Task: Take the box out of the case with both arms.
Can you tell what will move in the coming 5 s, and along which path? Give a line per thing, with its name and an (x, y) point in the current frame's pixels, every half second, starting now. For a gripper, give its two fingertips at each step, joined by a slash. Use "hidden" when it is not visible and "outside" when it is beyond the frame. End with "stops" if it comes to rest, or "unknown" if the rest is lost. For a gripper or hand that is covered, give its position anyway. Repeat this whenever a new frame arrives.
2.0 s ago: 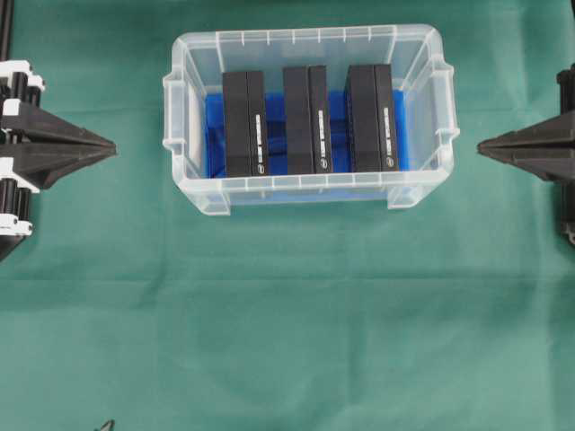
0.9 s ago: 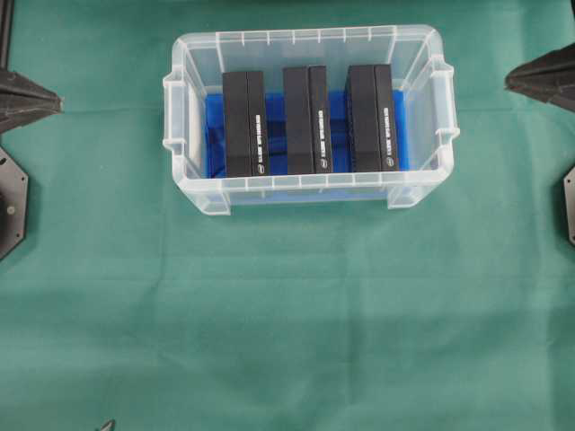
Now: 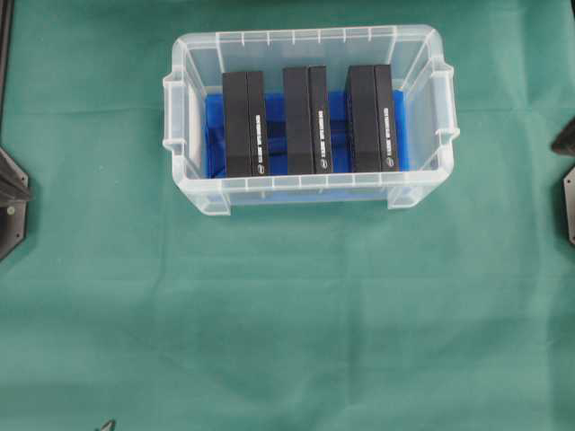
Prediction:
robot's left gripper: (24, 194)/(24, 200) outside outside outside/(3, 195) outside outside/(1, 126) outside/(28, 139) outside/(40, 134) outside/(42, 133) outside/(42, 132) outside/(53, 131)
robot's right gripper: (557, 152)/(557, 150) outside outside outside outside outside (547, 82)/outside (547, 78)/outside stops

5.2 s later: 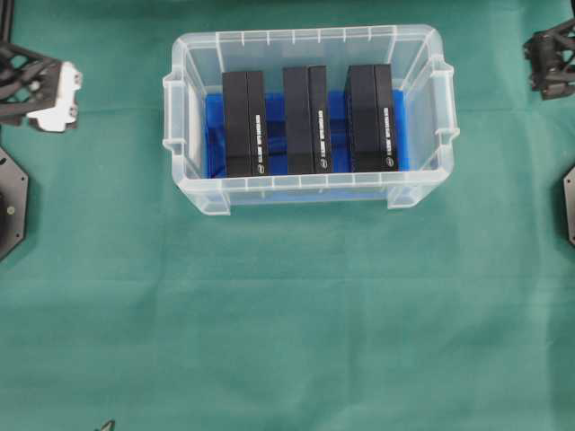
robot's left gripper: (6, 117)/(78, 121) (92, 93)/(165, 97) (149, 97)/(222, 97) (193, 86)/(266, 87) (202, 88)/(274, 88) (207, 88)/(279, 89) (207, 89)/(280, 91) (207, 90)/(280, 92) (208, 90)/(280, 92) (208, 90)/(280, 92) (213, 98)/(283, 99)
robot's right gripper: (536, 76)/outside (456, 64)/(525, 60) (388, 73)/(456, 66) (356, 74)/(423, 67) (349, 74)/(416, 67) (349, 74)/(416, 67) (349, 75)/(416, 68) (349, 74)/(416, 68) (349, 74)/(415, 69) (349, 75)/(416, 70) (356, 85)/(421, 81)

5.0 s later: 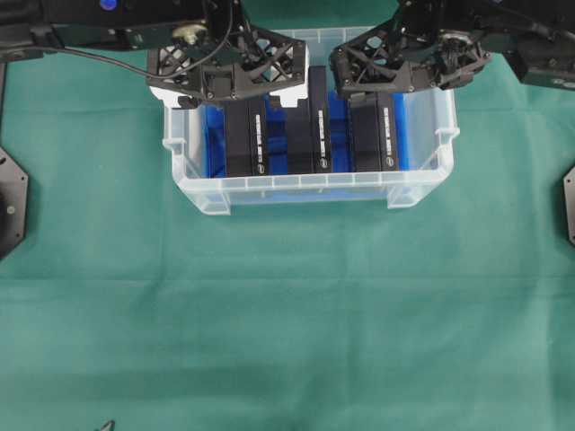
black camera box: (245, 127) (245, 127) (247, 126) (247, 125) (247, 125) (246, 125) (244, 124) (241, 124) (234, 115) (226, 102) (218, 90)
black camera box: (371, 121) (371, 121) (369, 121) (370, 121) (373, 121) (375, 121) (379, 120) (385, 118) (393, 104) (400, 89) (407, 73)
robot's left gripper: (213, 100)/(282, 100) (208, 118)/(274, 120) (208, 120)/(271, 119) (210, 125)/(272, 123) (216, 128)/(261, 128) (215, 128)/(261, 127) (216, 129)/(262, 129) (215, 114)/(264, 116) (205, 89)/(258, 91) (194, 66)/(252, 67) (183, 49)/(245, 50)
robot's right gripper: (355, 86)/(420, 82) (350, 102)/(411, 98) (342, 114)/(401, 109) (342, 117)/(400, 112) (355, 118)/(398, 114) (355, 118)/(398, 115) (355, 117)/(398, 114) (365, 106)/(410, 103) (373, 73)/(422, 72) (375, 46)/(429, 47) (385, 25)/(443, 28)

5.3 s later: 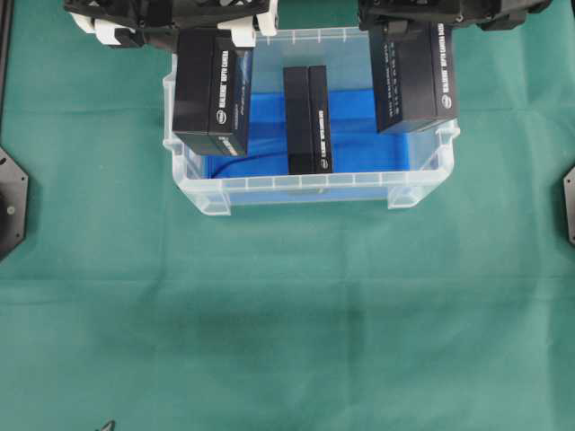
black camera box: (214, 83) (211, 83) (211, 83) (211, 83) (211, 84) (211, 88) (218, 159) (207, 232) (196, 273) (194, 281) (194, 280)
black camera box: (411, 64) (411, 63) (411, 63) (411, 66) (410, 69) (409, 77) (416, 134) (427, 201) (433, 258) (435, 265) (438, 265)
robot's left gripper: (178, 43)/(241, 44) (175, 43)/(238, 44) (175, 43)/(238, 44) (175, 42)/(238, 44) (175, 43)/(238, 45) (175, 43)/(238, 46) (182, 126)/(247, 128) (170, 210)/(237, 214) (156, 258)/(224, 263) (153, 268)/(221, 272) (154, 267)/(222, 271)
robot's right gripper: (389, 21)/(448, 22) (387, 20)/(446, 21) (387, 20)/(446, 21) (386, 23)/(445, 24) (386, 25)/(444, 25) (384, 32)/(443, 32) (388, 96)/(449, 91) (400, 172)/(462, 165) (408, 232)/(472, 227) (411, 241)/(476, 235) (413, 241)/(477, 235)

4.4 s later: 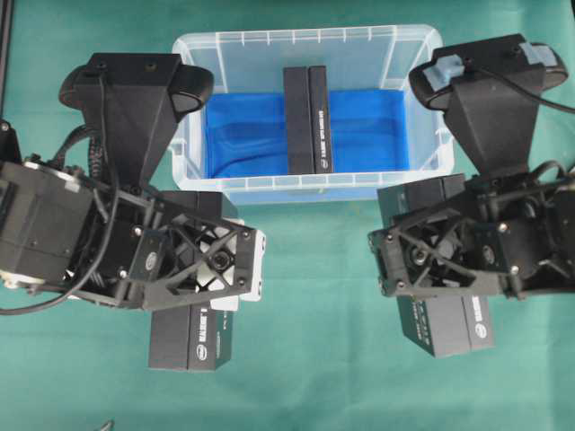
black camera box: (194, 281) (194, 280) (194, 279) (193, 279) (204, 279) (208, 289) (220, 302) (219, 309) (226, 312) stops
black camera box: (435, 265) (438, 265) (438, 265) (429, 269) (412, 280) (404, 287) (402, 290) (395, 296) (393, 297) (386, 288) (385, 288)
robot's left gripper: (153, 268)/(221, 272) (153, 267)/(221, 271) (153, 267)/(221, 272) (150, 269)/(217, 274) (171, 270)/(229, 274) (176, 287)/(227, 288) (192, 300)/(240, 301) (194, 307)/(242, 310) (201, 301)/(249, 310) (185, 305)/(252, 309) (189, 306)/(256, 311)
robot's right gripper: (410, 242)/(475, 236) (413, 241)/(477, 235) (413, 241)/(477, 235) (406, 245)/(469, 239) (389, 263)/(444, 257) (387, 272)/(435, 269) (387, 274)/(434, 272) (376, 282)/(423, 280) (374, 282)/(426, 280) (375, 279)/(441, 276) (370, 280)/(437, 277)

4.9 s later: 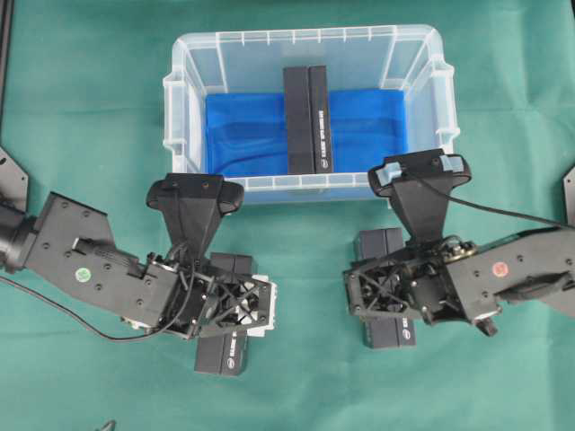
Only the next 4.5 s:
robot's left gripper: (188, 305)/(254, 309) (165, 296)/(239, 300) (128, 280)/(210, 282) (124, 285)/(207, 288) (66, 281)/(152, 285) outside/(71, 280) outside/(47, 274) outside/(49, 251) outside/(59, 203) unknown
robot's right gripper: (370, 280)/(436, 277) (373, 276)/(445, 269) (391, 260)/(469, 253) (393, 263)/(472, 255) (457, 264)/(537, 256) (530, 244)/outside (539, 242)/outside (538, 216)/outside (541, 149)/outside unknown

